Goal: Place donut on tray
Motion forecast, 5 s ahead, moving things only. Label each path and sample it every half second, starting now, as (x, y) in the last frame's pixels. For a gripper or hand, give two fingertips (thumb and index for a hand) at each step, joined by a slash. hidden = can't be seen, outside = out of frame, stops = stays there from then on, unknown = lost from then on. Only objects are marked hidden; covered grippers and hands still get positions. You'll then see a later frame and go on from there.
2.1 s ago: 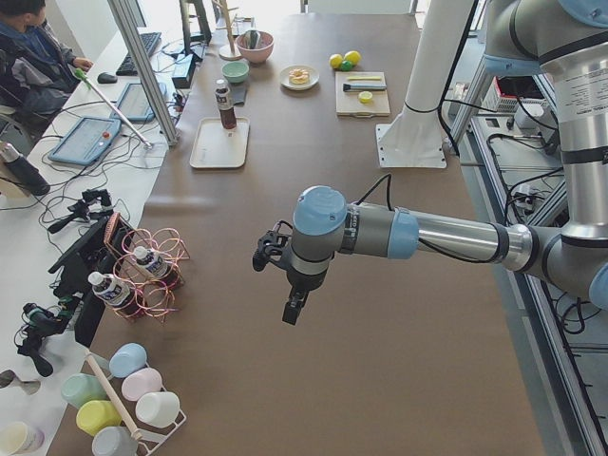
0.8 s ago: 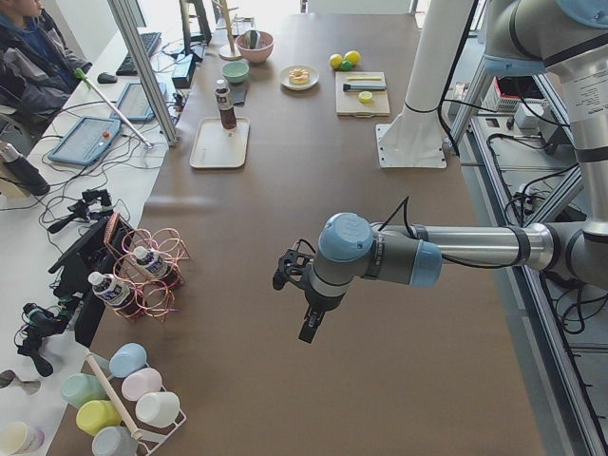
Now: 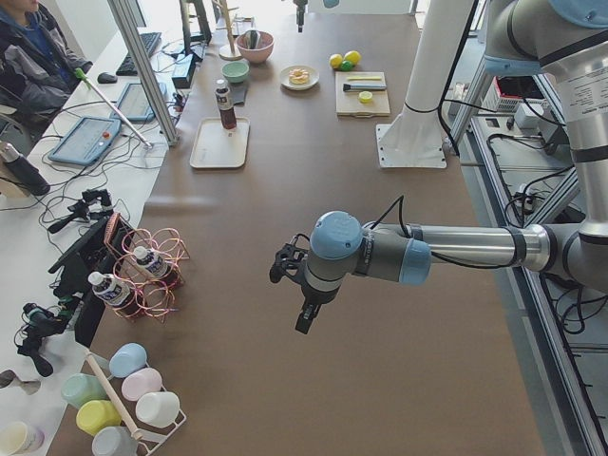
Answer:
golden glazed donut: (299, 76) (299, 76) (299, 76) (299, 76) (298, 76) (296, 77) (292, 82) (289, 87) hidden hidden hidden
round white plate: (299, 78) (299, 78) (299, 78) (299, 78) (298, 78) (296, 79) (292, 84) (288, 88) (290, 95) (297, 104) (303, 113)
robot's left gripper: (304, 327)/(318, 296) (303, 326)/(318, 295) (300, 323)/(314, 292) (300, 322)/(314, 291) (299, 321)/(314, 290) (296, 314)/(309, 282) (286, 264)/(293, 233) (282, 204)/(284, 178) (298, 159)/(296, 138) (306, 140)/(302, 120) (306, 136)/(303, 118)
robot's right gripper: (300, 32)/(298, 25) (297, 49)/(296, 42) (296, 63)/(296, 57) (297, 68)/(297, 63) (297, 68)/(297, 67) (293, 68)/(293, 68) (288, 68)/(288, 68) (291, 75)/(291, 75) (293, 88)/(293, 88) (302, 93)/(302, 93) (312, 99)/(312, 99)

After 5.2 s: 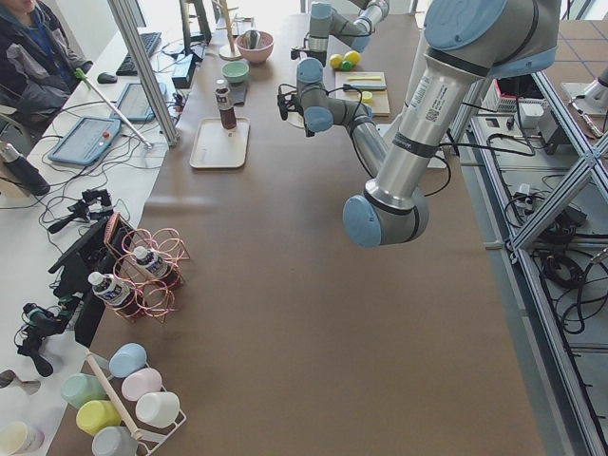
golden glazed donut: hidden (307, 114) (306, 113) (305, 113) (301, 115) (270, 120) (240, 125) (213, 130) (211, 134) (210, 138) (211, 139)
round white plate: (305, 116) (307, 115) (306, 114) (304, 114) (301, 117) (272, 123) (243, 130) (217, 136) (217, 140) stops
robot's left gripper: (307, 136)/(304, 118) (312, 136)/(309, 120) (313, 129)/(312, 126) (312, 129)/(312, 127) (310, 132)/(310, 131) (296, 133)/(296, 131) (264, 136)/(263, 135) (233, 148)/(232, 147) (230, 154)/(229, 153) stops
robot's right gripper: (312, 100)/(313, 100) (312, 99)/(312, 99) (312, 99)/(312, 99) (310, 99)/(311, 98) (306, 96)/(308, 93) (299, 83)/(304, 79) (301, 75)/(305, 70) (300, 61)/(304, 54) (300, 57)/(303, 51) stops

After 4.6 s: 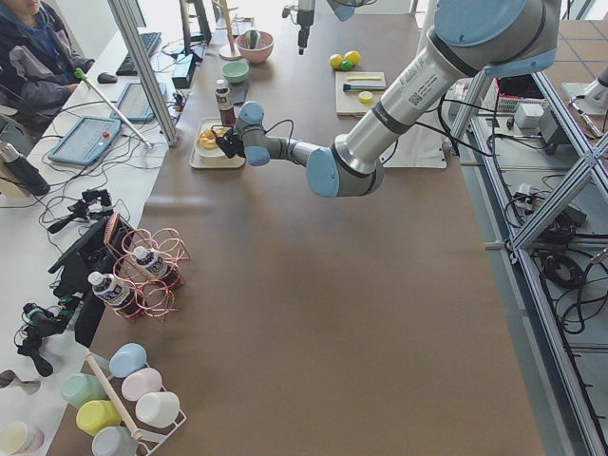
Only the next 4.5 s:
person's hand: (74, 85)/(78, 85) outside outside outside outside outside (67, 69)/(71, 74) (71, 70)/(76, 76) (76, 70)/(81, 78) (79, 71)/(85, 79)
robot's left gripper: (234, 154)/(233, 153) (235, 155)/(234, 153) (236, 150)/(228, 140) (251, 157)/(245, 145) (268, 209)/(269, 195) (280, 267)/(287, 251) (284, 291)/(293, 274) (281, 297)/(294, 275) (284, 310)/(297, 280) (280, 311)/(293, 280)
robot's right gripper: (300, 55)/(304, 49) (300, 54)/(303, 48) (299, 51)/(302, 45) (300, 41)/(301, 34) (297, 28)/(297, 21) (297, 20)/(296, 12) (297, 18)/(296, 9) (294, 18)/(293, 8) stops

